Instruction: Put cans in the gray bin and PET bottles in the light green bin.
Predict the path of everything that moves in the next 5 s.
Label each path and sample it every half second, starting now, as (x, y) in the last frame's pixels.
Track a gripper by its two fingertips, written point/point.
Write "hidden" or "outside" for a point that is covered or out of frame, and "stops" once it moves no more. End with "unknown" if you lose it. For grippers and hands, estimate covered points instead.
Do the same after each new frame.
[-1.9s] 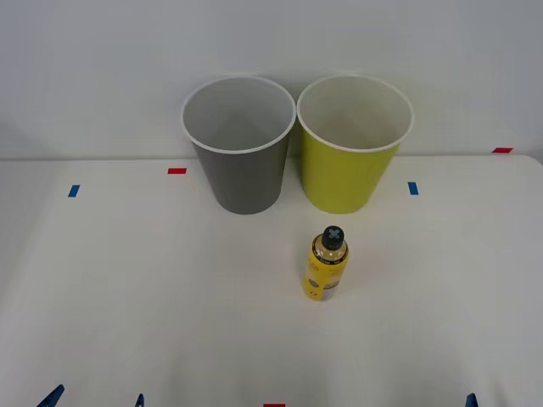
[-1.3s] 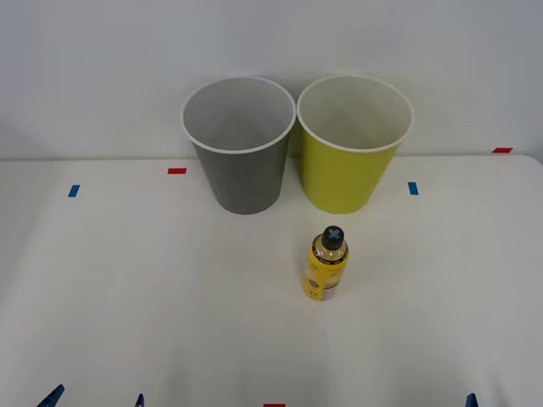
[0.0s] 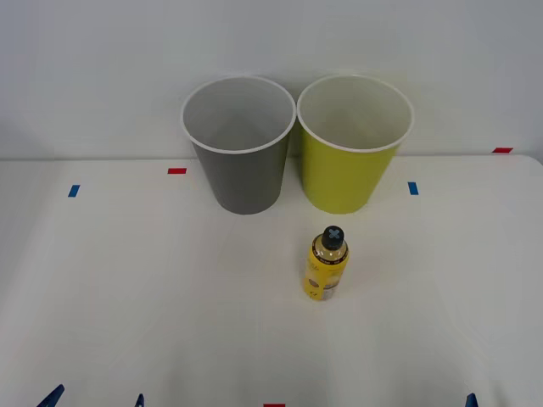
robot's right gripper: (476, 399)/outside (476, 399)/outside (476, 399)/outside (460, 398)/outside (402, 384)/(470, 373) (359, 358)/(422, 335) (339, 335)/(401, 313) (321, 302)/(380, 282) (306, 275)/(362, 255) (302, 257)/(357, 238) (304, 245)/(340, 233)

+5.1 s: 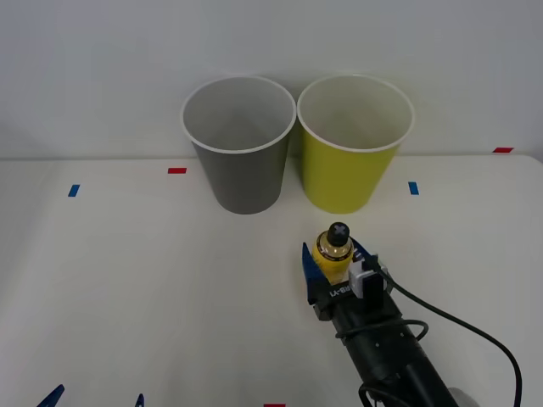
yellow PET bottle with black cap: (330, 263) (330, 266) (338, 250) (357, 187) (374, 123) (377, 60) (369, 39) (371, 37) (369, 62) (362, 127) (355, 159)
robot's right gripper: (306, 244)/(337, 233) (315, 243)/(326, 239) (322, 228)/(334, 224) (333, 180)/(347, 177) (359, 93)/(375, 92) (363, 29)/(378, 28) (353, 9)/(367, 9) (359, 6)/(373, 4) (346, 7)/(385, 3) outside (382, 99)/(452, 95)

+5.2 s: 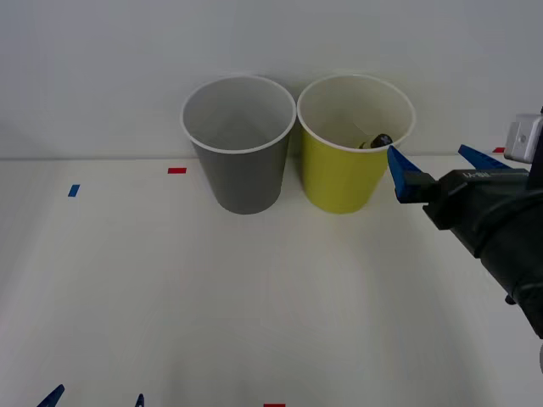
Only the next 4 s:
yellow PET bottle with black cap: (353, 161) (343, 164) (336, 166) (336, 167) (337, 168) stops
robot's right gripper: (393, 148)/(459, 147) (402, 212)/(465, 214) (406, 202)/(471, 199) (427, 270)/(493, 267) (462, 341)/(539, 347) (470, 380)/outside (475, 385)/outside stops

